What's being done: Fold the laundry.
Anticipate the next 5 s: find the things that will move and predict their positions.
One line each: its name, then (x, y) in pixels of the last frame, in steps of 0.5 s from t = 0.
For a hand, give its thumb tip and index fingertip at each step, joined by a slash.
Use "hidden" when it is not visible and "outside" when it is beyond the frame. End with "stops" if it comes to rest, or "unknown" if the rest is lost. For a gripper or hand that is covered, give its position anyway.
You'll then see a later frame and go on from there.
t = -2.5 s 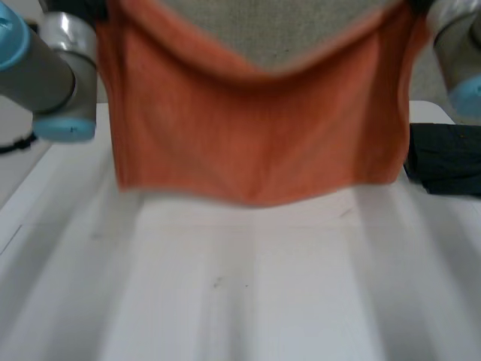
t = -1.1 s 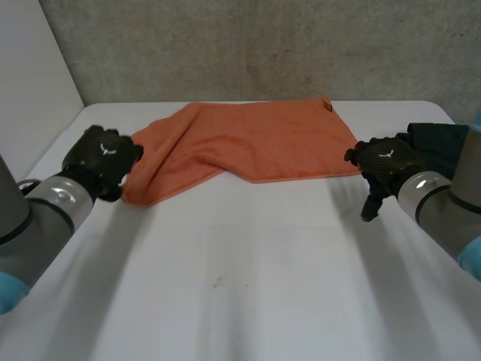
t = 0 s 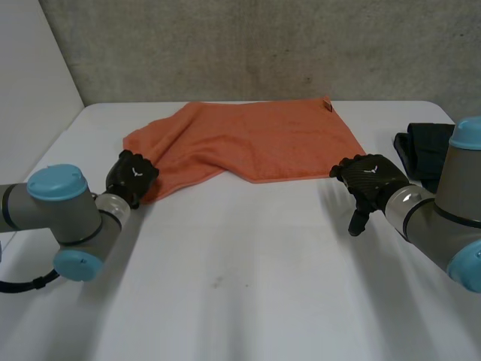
orange towel: (244, 144) (238, 138) (213, 133) (200, 134) (185, 126) (198, 133) (212, 91) (226, 36) (241, 127) (242, 157) (239, 159)
left robot hand: (143, 197)/(156, 177) (121, 114)/(131, 95) (117, 60)/(122, 37) (113, 44)/(116, 20) (103, 21)/(109, 4) (55, 39)/(56, 18) outside outside (125, 156)/(129, 144) (103, 146)/(106, 134) (75, 134)/(76, 120)
right robot hand: (353, 232)/(332, 174) (336, 226)/(324, 168) (294, 210)/(290, 153) (336, 195)/(331, 133) (301, 192)/(298, 142) (377, 129)/(365, 102) (396, 72)/(385, 56) (391, 20)/(385, 11) (334, 146)/(323, 124) (332, 192)/(318, 155) (348, 203)/(332, 152)

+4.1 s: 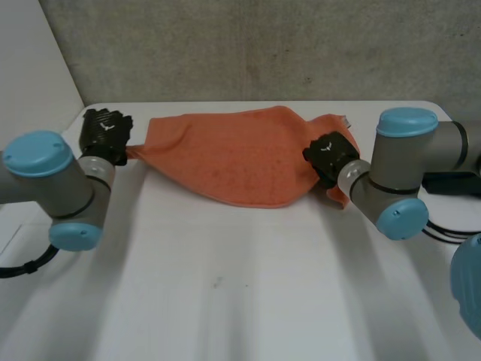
orange towel: (244, 155) (241, 157) (239, 159) (239, 162) (239, 162) (237, 165) (252, 220) (263, 206) (266, 196) (266, 196) (278, 197)
left robot hand: (125, 156)/(129, 144) (97, 144)/(100, 131) (77, 135)/(78, 122) (88, 142)/(89, 127) (89, 143)/(89, 128) (85, 152)/(87, 136) (66, 226)/(87, 200) (109, 180)/(118, 162) (130, 160)/(138, 126) (134, 160)/(140, 98) (148, 188)/(153, 120)
right robot hand: (319, 183)/(307, 157) (335, 194)/(321, 154) (348, 206)/(332, 158) (346, 221)/(333, 186) (342, 206)/(334, 186) (352, 201)/(344, 187) (427, 257)/(413, 243) (408, 203)/(397, 189) (398, 184)/(385, 144) (417, 164)/(404, 117) (399, 232)/(389, 201)

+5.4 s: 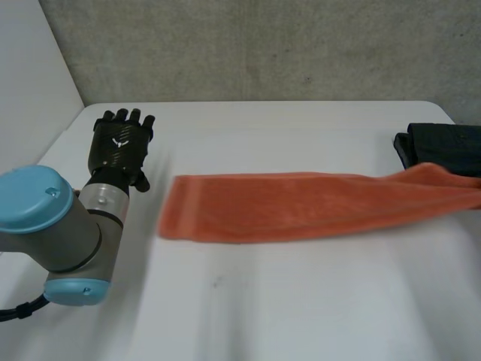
orange towel: (327, 205) (305, 208) (284, 212) (265, 214) (252, 213) (250, 217) (248, 218) (246, 218) (245, 218) (245, 218) (240, 205)
left robot hand: (145, 187)/(150, 118) (165, 188)/(174, 117) (186, 188)/(198, 115) (187, 183)/(199, 107) (164, 168)/(170, 90) (209, 175)/(217, 95) (213, 174)/(229, 94) (218, 173)/(241, 92) (216, 179)/(244, 100) (216, 182)/(243, 105) (216, 182)/(243, 104)
right robot hand: outside outside outside (310, 245)/(290, 204) (228, 223)/(212, 204) (283, 207)/(264, 142) (287, 220)/(267, 154) (291, 234)/(269, 167) (267, 273)/(246, 209) (262, 263)/(240, 206) (253, 238)/(232, 198)

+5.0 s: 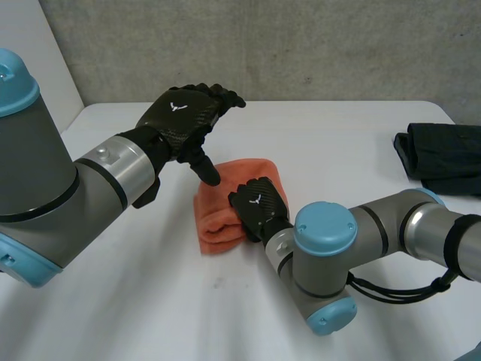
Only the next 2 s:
orange towel: (240, 205) (322, 172) (410, 75) (447, 135) (452, 141)
left robot hand: (216, 182)/(243, 104) (213, 179)/(239, 102) (206, 176)/(231, 100) (208, 182)/(232, 108) (204, 159)/(228, 77)
right robot hand: (253, 238)/(232, 198) (341, 192)/(321, 160) (428, 75)/(413, 44) (472, 154)/(461, 120) outside

